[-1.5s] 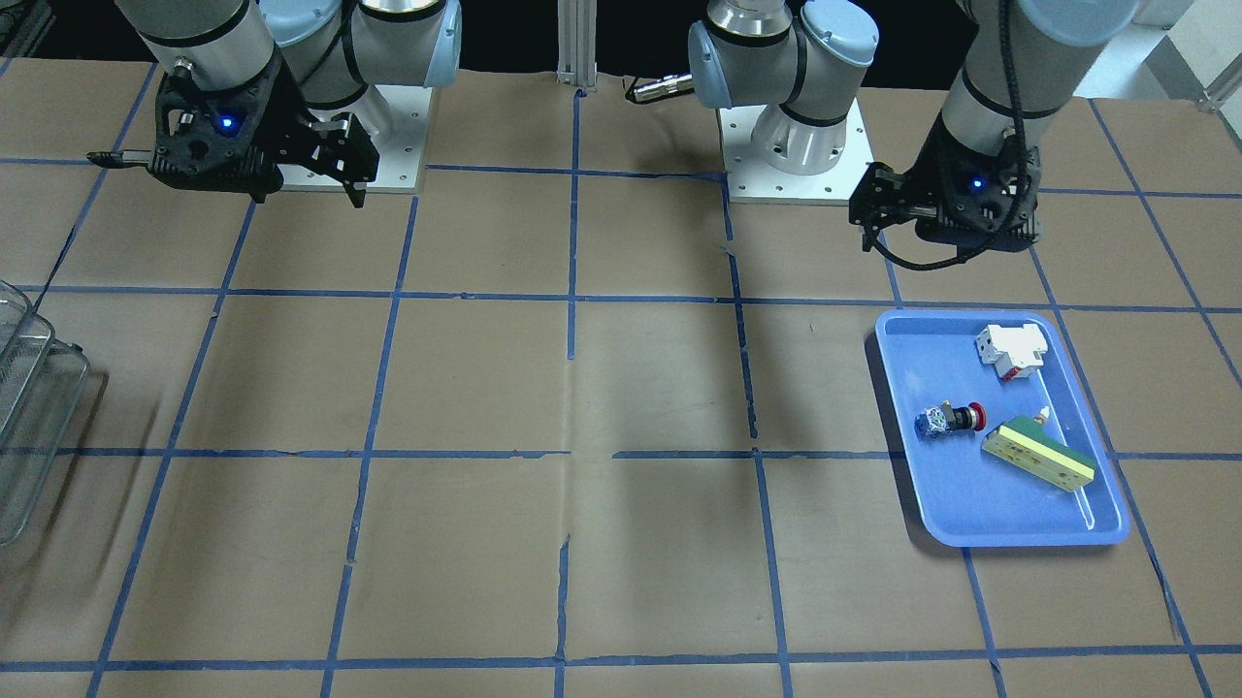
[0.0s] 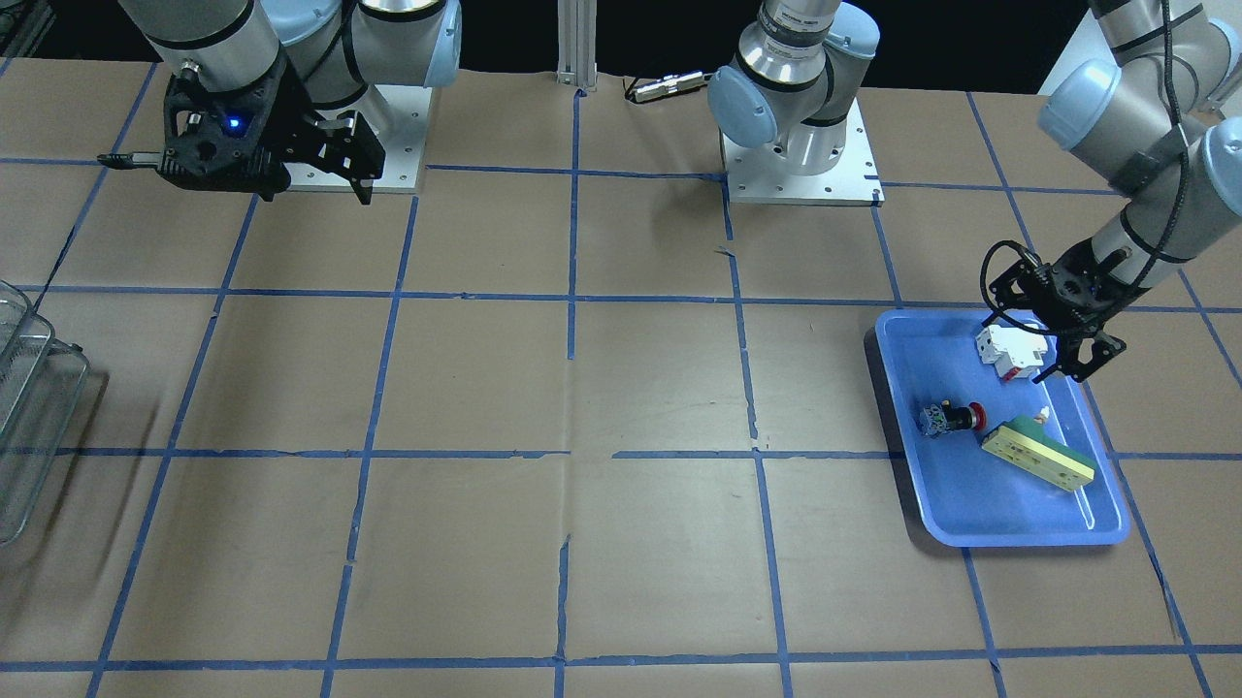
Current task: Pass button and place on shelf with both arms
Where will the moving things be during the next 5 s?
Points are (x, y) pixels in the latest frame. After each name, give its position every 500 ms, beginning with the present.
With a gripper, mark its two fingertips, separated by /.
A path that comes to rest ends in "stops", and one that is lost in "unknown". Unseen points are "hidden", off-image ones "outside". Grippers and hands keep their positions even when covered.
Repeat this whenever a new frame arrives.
red-capped push button: (951, 417) (951, 417) (951, 417) (951, 417) (951, 417) (916, 417) (875, 417) (742, 410) (639, 388) (554, 356) (472, 323)
robot's left gripper: (1032, 378)/(986, 327) (1009, 406)/(976, 349) (986, 428)/(963, 370) (977, 439)/(955, 380) (963, 435)/(949, 394) (959, 425)/(953, 403) (896, 437)/(893, 413) (753, 435)/(752, 408) (659, 415)/(662, 388) (573, 387)/(578, 360) (485, 351)/(493, 326)
robot's right gripper: (364, 198)/(276, 194) (366, 197)/(279, 193) (377, 195)/(290, 193) (384, 193)/(298, 218) (388, 191)/(319, 247) (403, 196)/(349, 266) (397, 205)/(344, 276) (369, 209)/(329, 285) (391, 215)/(361, 293) (397, 246)/(370, 327) (402, 271)/(377, 352)

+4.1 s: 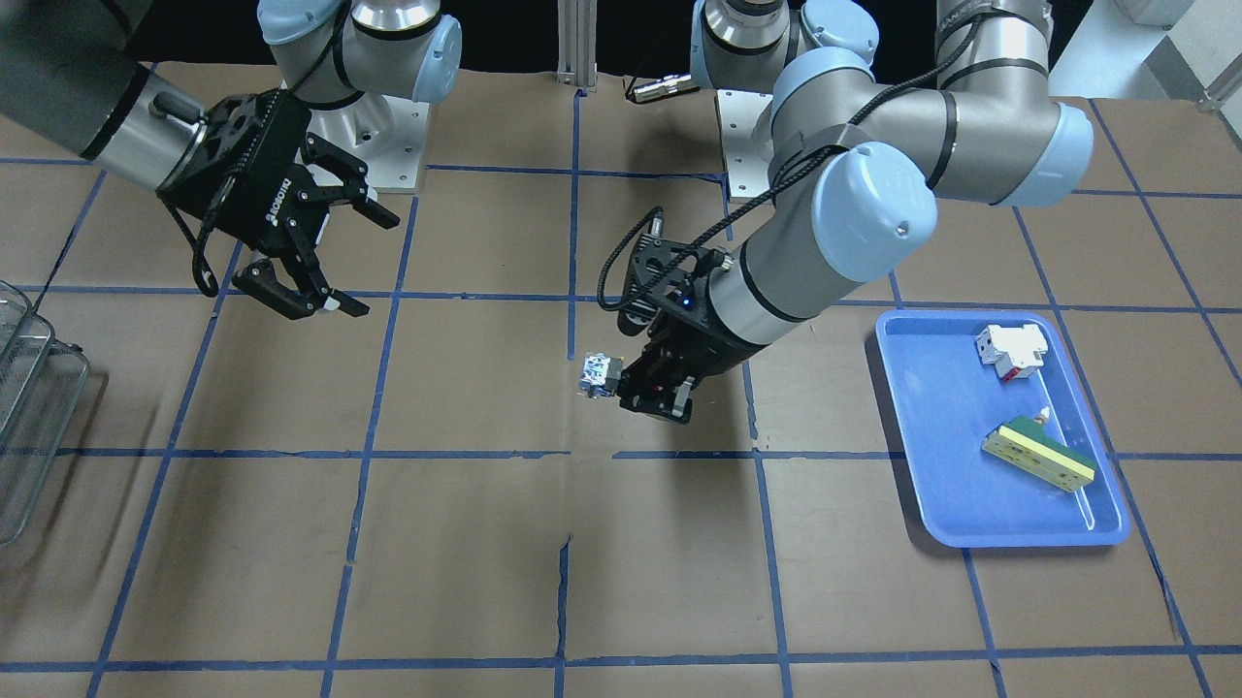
red-capped push button: (611, 380) (530, 347) (448, 313) (411, 297) (406, 297) (403, 298) (399, 301) (393, 305) (388, 310) (384, 312) hidden
robot's left gripper: (630, 404)/(634, 378) (544, 377)/(550, 352) (463, 342)/(471, 317) (429, 325)/(437, 300) (427, 325)/(433, 299) (422, 326)/(426, 299) (419, 326)/(423, 299) (414, 326)/(418, 299) (417, 336)/(421, 269) (523, 361)/(505, 283) (726, 357)/(666, 289)
robot's right gripper: (394, 226)/(365, 306) (401, 253)/(374, 335) (404, 275)/(379, 356) (406, 274)/(381, 355) (404, 267)/(378, 348) (407, 256)/(380, 336) (409, 262)/(386, 332) (409, 280)/(396, 321) (407, 280)/(393, 322) (325, 303)/(306, 341) (127, 325)/(94, 362)

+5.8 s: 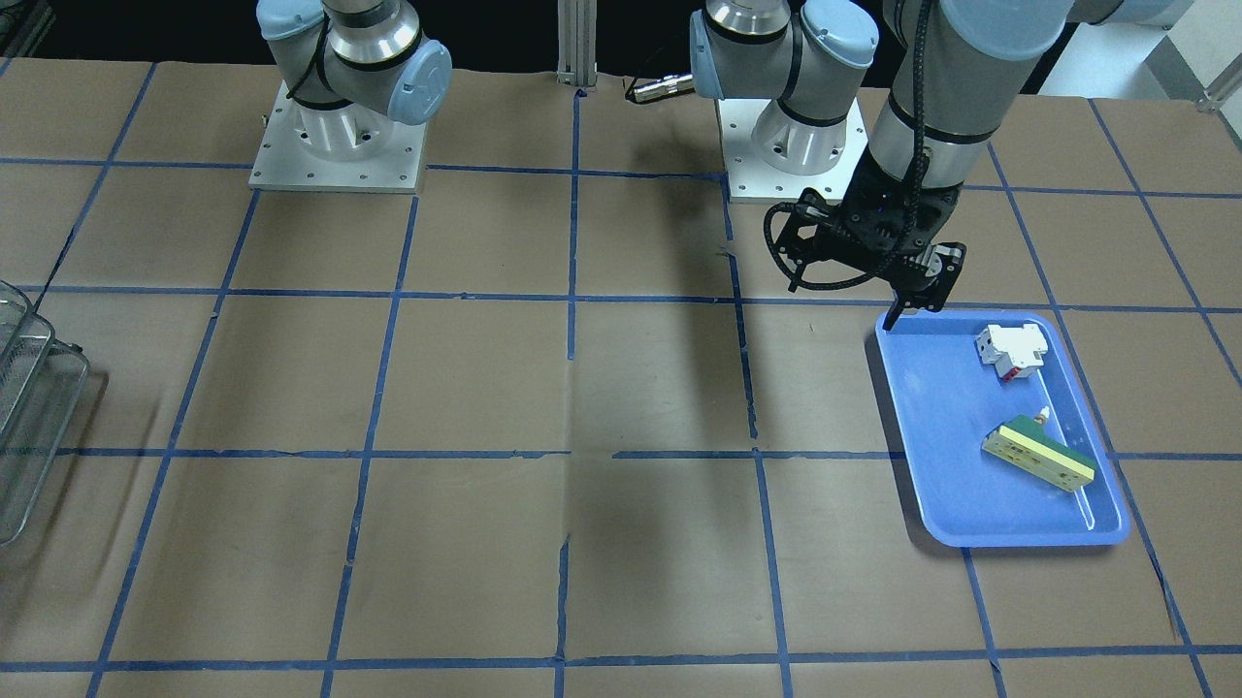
robot's left gripper: (880, 324)/(795, 289) (907, 291)/(819, 277) (885, 263)/(803, 265) (861, 261)/(782, 261) (886, 256)/(803, 257) (893, 230)/(808, 231) (906, 236)/(819, 237) stops
robot's right gripper: outside outside outside outside outside (74, 236)/outside (306, 242)/(205, 243) (379, 160)/(286, 160) (344, 149)/(255, 143) (345, 156)/(259, 148) (355, 165)/(268, 155)

